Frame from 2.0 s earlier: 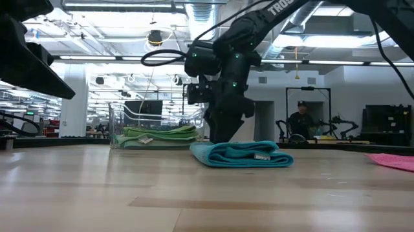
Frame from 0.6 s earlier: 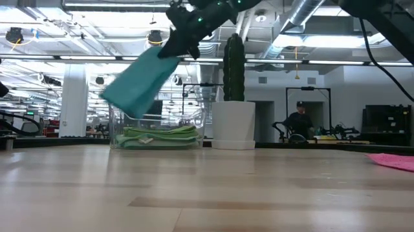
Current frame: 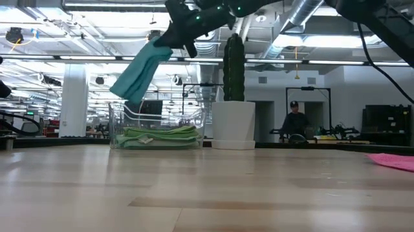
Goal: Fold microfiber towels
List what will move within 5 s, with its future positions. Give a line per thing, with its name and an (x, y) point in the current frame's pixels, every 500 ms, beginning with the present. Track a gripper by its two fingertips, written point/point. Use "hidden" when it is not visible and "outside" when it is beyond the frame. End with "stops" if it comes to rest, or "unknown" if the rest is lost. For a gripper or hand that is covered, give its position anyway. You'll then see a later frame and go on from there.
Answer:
teal microfiber towel: (140, 72) (136, 97) (148, 109) (159, 117) (160, 119) (162, 121) (163, 126) stops
pink microfiber towel: (398, 162) (398, 162) (398, 162) (398, 162) (398, 162) (398, 162) (398, 162) (398, 162) (398, 162) (397, 162) (370, 151)
robot's left gripper: (6, 92)/outside outside outside outside outside outside outside (64, 70)/(63, 64) (99, 48)/(90, 30) (112, 57)/(108, 42) (113, 59)/(110, 44)
robot's right gripper: (156, 46)/(156, 46) (147, 67)/(148, 68) (164, 87)/(165, 88) (176, 101)/(177, 101) (176, 108)/(177, 109) (175, 103)/(180, 104) (175, 89)/(183, 88) (235, 61)/(237, 61) (372, 98)/(359, 101) (399, 166)/(379, 163) (332, 131)/(331, 131)

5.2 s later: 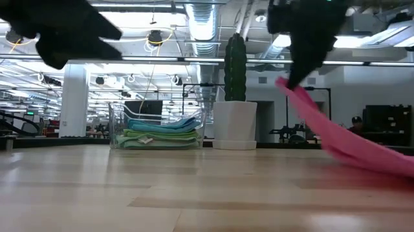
pink microfiber towel: (353, 143) (310, 147) (310, 147) (305, 140) (295, 123) (217, 87) (210, 106) (203, 125) (201, 119) (191, 100) (188, 110)
robot's left gripper: (120, 56)/(120, 39) (183, 101)/(193, 90) (250, 142)/(271, 137) (266, 167)/(285, 163) (279, 135)/(279, 135) outside outside (108, 61)/(108, 61) (124, 79)/(124, 79) outside (87, 7)/(87, 7)
robot's right gripper: (291, 91)/(291, 91) (259, 85)/(259, 85) (256, 80)/(256, 80) (255, 81)/(255, 81) (265, 47)/(266, 47) (306, 11)/(306, 11) outside (293, 87)/(293, 87) (286, 97)/(286, 97) outside (313, 10)/(313, 11)

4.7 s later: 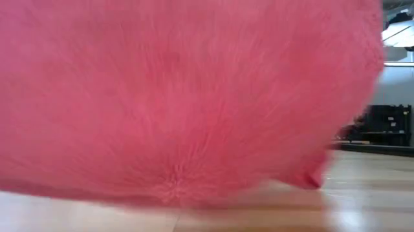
pink microfiber towel: (184, 93) (190, 121) (192, 137) (192, 144) (191, 152) (192, 155) (193, 158) (195, 160) stops
robot's left gripper: outside (89, 62)/(89, 62) (100, 93)/(100, 93) (98, 98)/(98, 98) (83, 119)/(83, 119) (78, 117)/(78, 117) (60, 113)/(47, 111) (68, 120)/(33, 119) (60, 133)/(23, 135) (54, 148)/(27, 153) (55, 137)/(54, 137)
robot's right gripper: outside (296, 57)/(296, 57) (291, 99)/(291, 100) (303, 126)/(303, 126) (311, 137)/(311, 137) (320, 137)/(319, 137) (342, 141)/(338, 141) (369, 135)/(357, 137) (388, 121)/(355, 130) (368, 128)/(359, 131) (367, 132)/(366, 133)

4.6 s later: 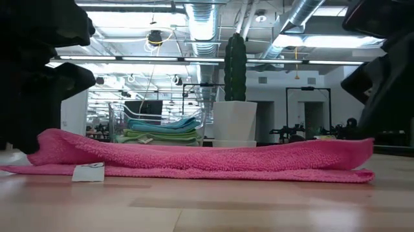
robot's left gripper: (53, 148)/(32, 151) (63, 125)/(62, 125) (64, 124)/(63, 124) (60, 124)/(39, 129) (105, 86)/(94, 91) (104, 123)/(98, 126) (101, 139)/(96, 143) (86, 131)/(82, 132) (87, 144)/(84, 145) (96, 142)/(96, 142) (96, 142)/(94, 143)
robot's right gripper: (366, 130)/(363, 131) (361, 130)/(361, 130) (358, 116)/(354, 118) (338, 112)/(332, 116) (306, 96)/(303, 99) (346, 136)/(338, 139) (379, 129)/(366, 133) (360, 98)/(349, 104) (357, 102)/(347, 107) (359, 102)/(348, 108) (352, 101)/(342, 106)

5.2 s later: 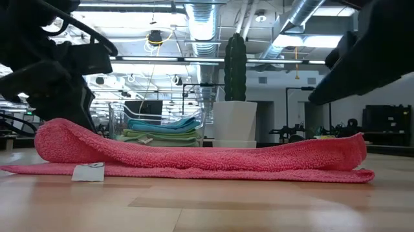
pink microfiber towel: (194, 159) (194, 160) (194, 160) (194, 160) (194, 161) (194, 161) (194, 161) (195, 161) (196, 160) (197, 160) (199, 148)
robot's left gripper: (98, 143)/(95, 144) (92, 149)/(92, 149) (96, 130)/(96, 130) (95, 109)/(95, 109) (85, 115)/(71, 113) (59, 141)/(36, 142) (42, 97)/(12, 97) (51, 134)/(11, 144) (57, 150)/(22, 165) (57, 151)/(41, 158) (64, 132)/(64, 132)
robot's right gripper: (318, 97)/(314, 100) (352, 149)/(345, 150) (356, 118)/(348, 121) (379, 156)/(363, 156) (402, 171)/(374, 165) (384, 168)/(372, 165) (410, 123)/(391, 122) outside/(375, 132) (380, 143)/(349, 137) (354, 145)/(345, 142) (350, 121)/(349, 121)

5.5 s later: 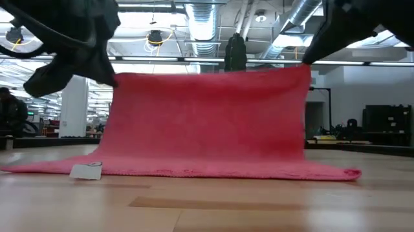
pink microfiber towel: (203, 128) (202, 138) (201, 149) (201, 159) (201, 161) (201, 162) (202, 162) (207, 165) (212, 166) (218, 167) (220, 167)
robot's left gripper: (115, 83)/(115, 83) (100, 115)/(100, 116) (70, 130)/(69, 130) (50, 138)/(44, 140) (54, 138)/(13, 151) (113, 71)/(102, 75) (98, 114)/(97, 114) (76, 164)/(76, 164) (78, 162)/(78, 162) (79, 162)/(79, 162) (84, 159)/(84, 159)
robot's right gripper: (306, 62)/(306, 62) (316, 94)/(316, 94) (351, 108)/(351, 108) (370, 124)/(369, 124) (404, 137)/(389, 130) (348, 48)/(346, 48) (312, 133)/(312, 133) (333, 173)/(332, 172) (230, 130)/(230, 129) (216, 115)/(216, 115) (123, 152)/(124, 152)

